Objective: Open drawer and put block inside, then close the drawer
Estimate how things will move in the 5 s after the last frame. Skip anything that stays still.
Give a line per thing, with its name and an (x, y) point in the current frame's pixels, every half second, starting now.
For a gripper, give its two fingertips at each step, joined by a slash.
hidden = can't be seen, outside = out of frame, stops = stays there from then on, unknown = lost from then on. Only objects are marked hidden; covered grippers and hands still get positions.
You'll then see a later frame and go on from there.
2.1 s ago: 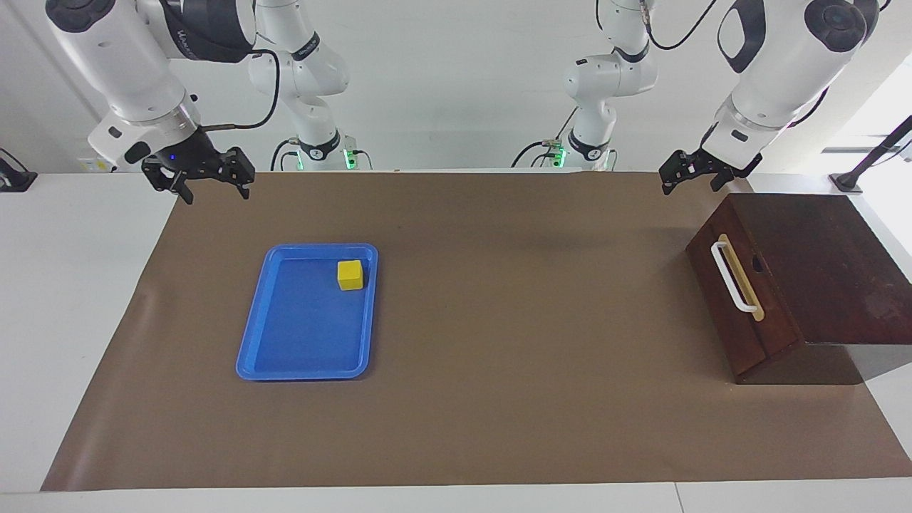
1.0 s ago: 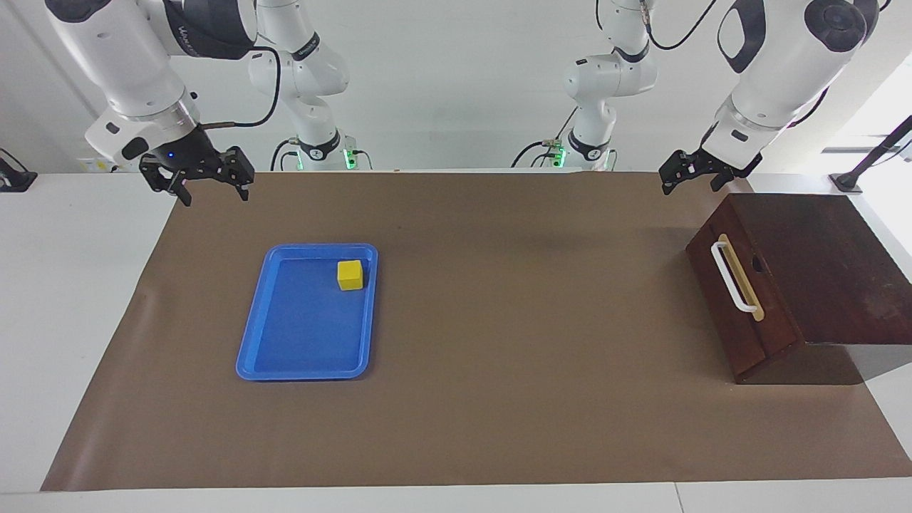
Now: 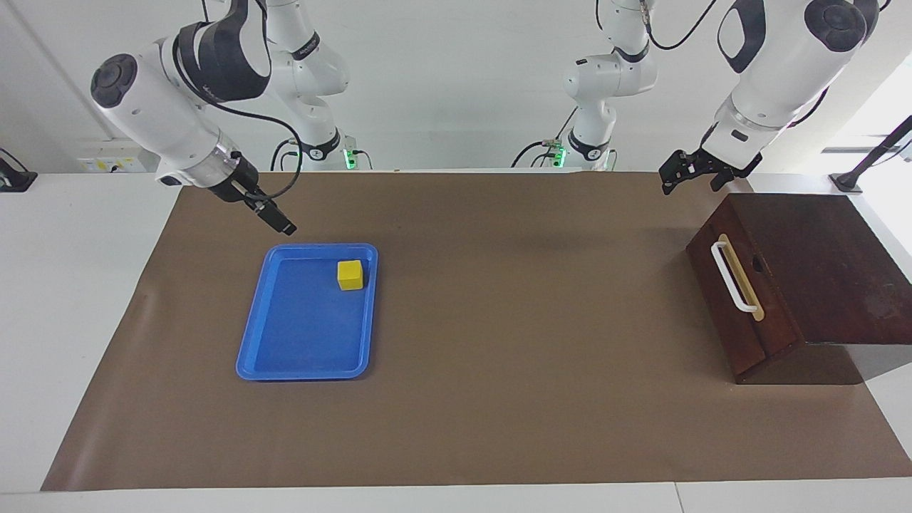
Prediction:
yellow block: (351, 275) (351, 275) (351, 275) (351, 275) (351, 275) (351, 275) (351, 278) (354, 275) (368, 258) (409, 241) (421, 244)
wooden drawer with white handle: (792, 281) (792, 281) (792, 281) (792, 281) (792, 281) (792, 281) (792, 281) (791, 281) (766, 282) (714, 284) (714, 284)
robot's left gripper: (668, 190)/(713, 186) (668, 190)/(713, 186) (668, 190)/(713, 186) (668, 190)/(713, 186) (654, 192)/(700, 188) (667, 249)/(717, 243) (698, 290)/(747, 286) (688, 289)/(735, 287) (633, 296)/(678, 292) (603, 287)/(646, 280) (603, 279)/(647, 269)
robot's right gripper: (280, 211)/(298, 237) (319, 233)/(323, 266) (338, 246)/(338, 280) (339, 256)/(340, 289) (346, 261)/(346, 293) (347, 261)/(347, 293) (350, 269)/(351, 287) (352, 266)/(352, 286) (366, 245)/(368, 266) (399, 230)/(404, 251) (435, 231)/(437, 253)

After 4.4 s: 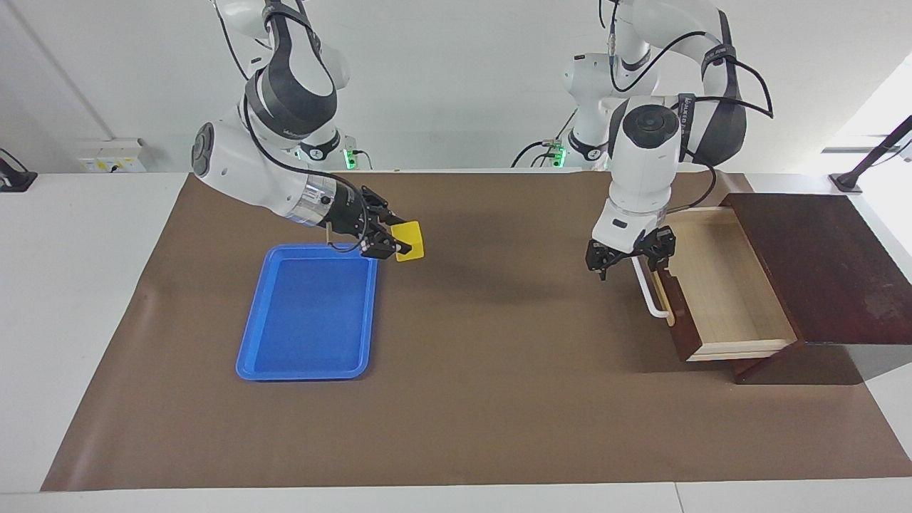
yellow block: (408, 241) (420, 244) (432, 247) (419, 255) (408, 259) (415, 255) (433, 249) (440, 245) (440, 245) (442, 246) (527, 261)
robot's left gripper: (603, 290)/(647, 284) (603, 279)/(647, 269) (603, 279)/(647, 269) (597, 278)/(638, 265) (573, 253)/(611, 234) (499, 259)/(510, 231) (459, 270)/(454, 237) (455, 270)/(450, 239) (453, 267)/(448, 247) (453, 268)/(448, 248) (514, 284)/(509, 263)
robot's right gripper: (397, 231)/(401, 252) (430, 232)/(433, 254) (437, 232)/(440, 254) (420, 241)/(420, 263) (408, 246)/(407, 268) (408, 244)/(407, 267) (437, 232)/(439, 254) (438, 232)/(440, 253) (438, 232)/(440, 254) (437, 228)/(439, 257) (426, 225)/(427, 264)

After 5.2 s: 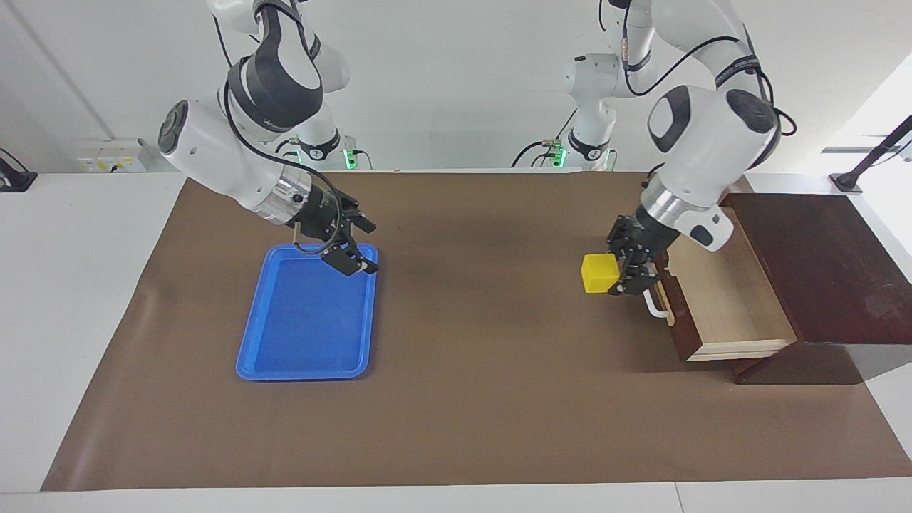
yellow block: (600, 274) (664, 274) (703, 273) (692, 271) (693, 272) (697, 270) (705, 266) hidden hidden hidden hidden
wooden drawer with white handle: (714, 284) (714, 284) (714, 284) (714, 284) (714, 284) (719, 283) (745, 281) (780, 281) (792, 281) stops
robot's left gripper: (588, 293)/(581, 271) (718, 294)/(706, 273) (710, 294)/(704, 274) (716, 289)/(707, 256) (643, 294)/(638, 257) (674, 302)/(664, 266) (716, 302)/(701, 267) (751, 299)/(732, 265) (759, 297)/(741, 262) (734, 290)/(732, 255) (669, 229)/(705, 208)
robot's right gripper: (399, 230)/(398, 269) (307, 223)/(328, 249) (228, 209)/(273, 217) (189, 198)/(242, 193) stops

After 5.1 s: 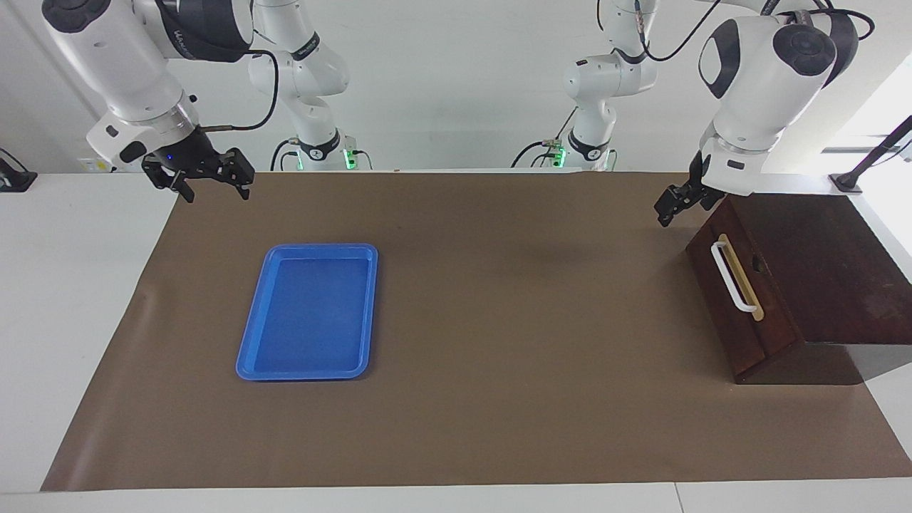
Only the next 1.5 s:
robot's left gripper: (665, 221)/(704, 207) (651, 213)/(695, 206) stops

